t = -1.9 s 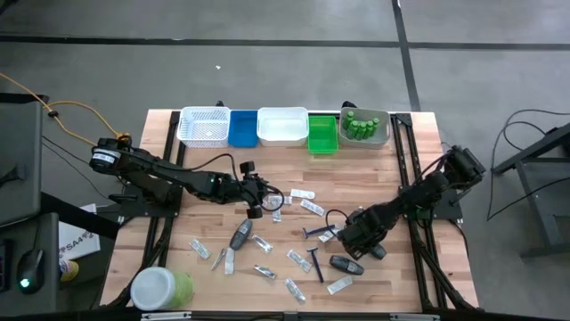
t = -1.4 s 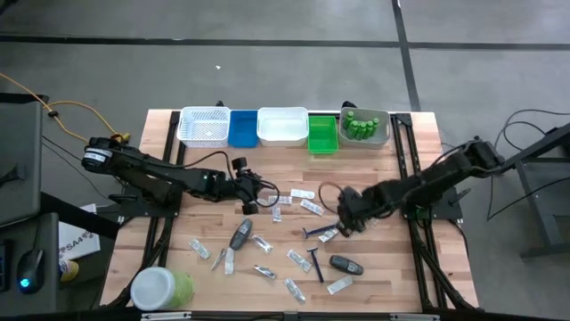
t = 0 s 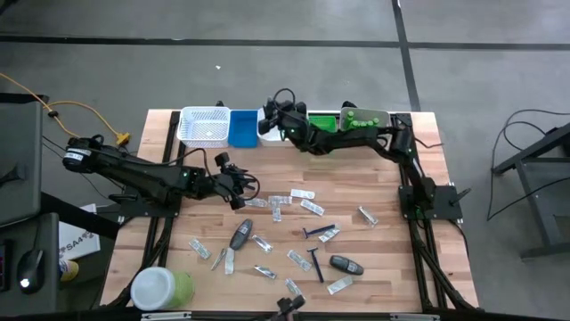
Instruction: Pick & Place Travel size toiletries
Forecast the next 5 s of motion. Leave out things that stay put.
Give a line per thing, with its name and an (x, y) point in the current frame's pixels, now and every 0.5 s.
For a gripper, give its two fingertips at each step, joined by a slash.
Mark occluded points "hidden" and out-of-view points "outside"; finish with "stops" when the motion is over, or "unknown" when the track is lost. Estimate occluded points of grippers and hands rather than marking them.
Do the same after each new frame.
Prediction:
robot's right gripper: (265, 107)/(274, 103) (267, 111)/(278, 109) (266, 113)/(278, 109) (295, 133)/(305, 123) (324, 192)/(333, 181) (347, 242)/(352, 229) (354, 263)/(359, 248) (349, 275)/(355, 254) (344, 269)/(350, 252) stops

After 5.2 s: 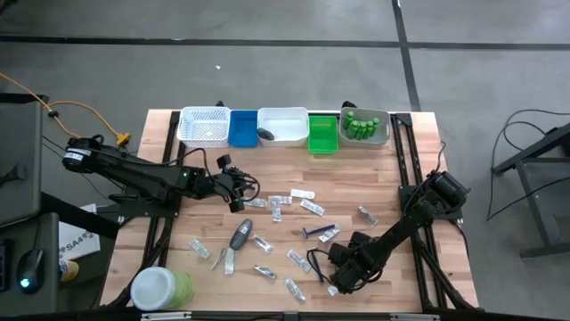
robot's right gripper: (344, 268)/(348, 257) (340, 265)/(344, 254) (343, 265)/(346, 254) (339, 269)/(340, 257) (339, 267)/(341, 256) (336, 249)/(337, 236) (328, 211)/(328, 199) (319, 164)/(318, 154) (305, 123)/(302, 114) (300, 107)/(293, 101) (297, 113)/(288, 109)

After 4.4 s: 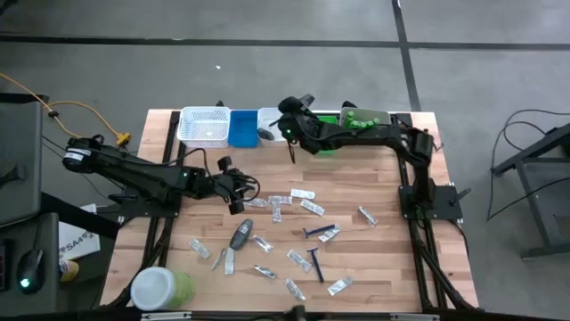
robot's left gripper: (250, 178)/(252, 187) (251, 182)/(253, 191) (250, 182)/(253, 191) (250, 182)/(253, 191) (246, 186)/(250, 193) (244, 198)/(249, 204) (243, 216)/(248, 223) (240, 217)/(251, 227) (238, 228)/(249, 238) (235, 232)/(246, 244) (234, 234)/(241, 243)
robot's right gripper: (304, 108)/(297, 101) (299, 112)/(291, 108) (298, 111)/(289, 106) (302, 100)/(299, 91) (307, 159)/(314, 147) (302, 197)/(307, 185) (306, 206)/(312, 194) (326, 214)/(333, 202) (330, 227)/(337, 215) stops

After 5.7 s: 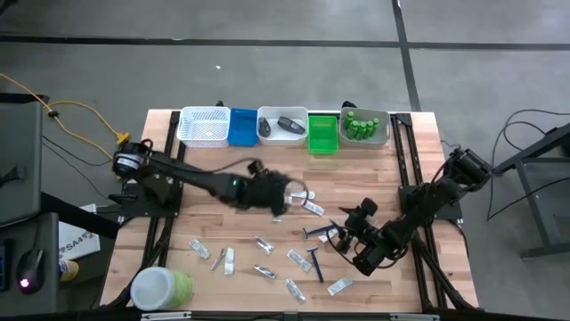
robot's left gripper: (280, 171)/(286, 182) (290, 126)/(298, 134) (281, 117)/(289, 122) (278, 115)/(291, 123) (281, 115)/(291, 123) (279, 131)/(283, 136) (259, 153)/(261, 159) (256, 163)/(257, 169) stops
robot's right gripper: (331, 218)/(339, 207) (329, 197)/(338, 188) (329, 186)/(339, 177) (330, 178)/(339, 169) (334, 176)/(342, 166) (368, 193)/(378, 185) (367, 212)/(376, 204) (362, 214)/(370, 205) (362, 216)/(368, 209) (358, 212)/(359, 210) (321, 158)/(323, 157)

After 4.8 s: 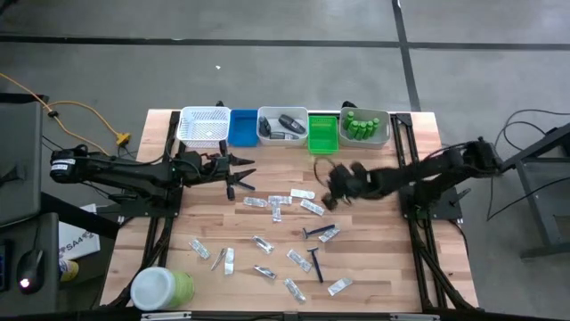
robot's left gripper: (255, 162)/(256, 169) (255, 162)/(256, 169) (255, 163)/(256, 169) (255, 165)/(256, 172) (236, 185)/(238, 190) (229, 202)/(231, 208) (223, 218)/(226, 223) (222, 226)/(226, 230) (221, 239)/(225, 243) (225, 254)/(228, 259) (215, 247)/(223, 256)
robot's right gripper: (328, 183)/(330, 181) (321, 137)/(323, 135) (319, 137)/(324, 133) (324, 146)/(331, 139) (330, 186)/(334, 177) (333, 211)/(337, 203) (332, 222)/(335, 213) stops

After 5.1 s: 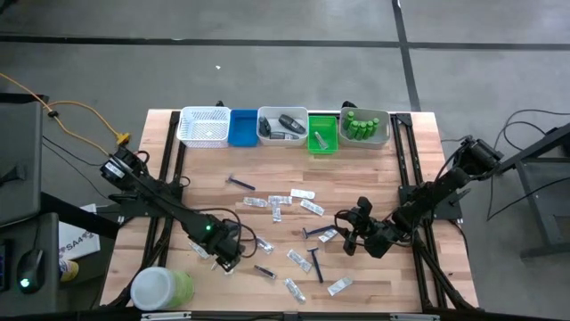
silver nail clipper: (218, 259) (216, 258) (216, 258) (216, 256) hidden hidden (298, 193) (314, 176) (318, 192) (321, 202) (322, 201)
robot's left gripper: (216, 247)/(225, 257) (214, 248)/(222, 258) (213, 248)/(222, 257) (215, 250)/(219, 255) (218, 249)/(219, 250) (249, 229)/(249, 231) (300, 181)/(301, 183) (314, 170)/(315, 172) (318, 196)/(317, 198) stops
robot's right gripper: (331, 226)/(334, 217) (330, 226)/(334, 217) (330, 226)/(334, 217) (330, 226)/(334, 217) (330, 226)/(334, 218) (330, 227)/(333, 218) (329, 224)/(333, 216) (328, 205)/(334, 196) (315, 198)/(320, 189) (310, 205)/(313, 196) (311, 207)/(314, 197)

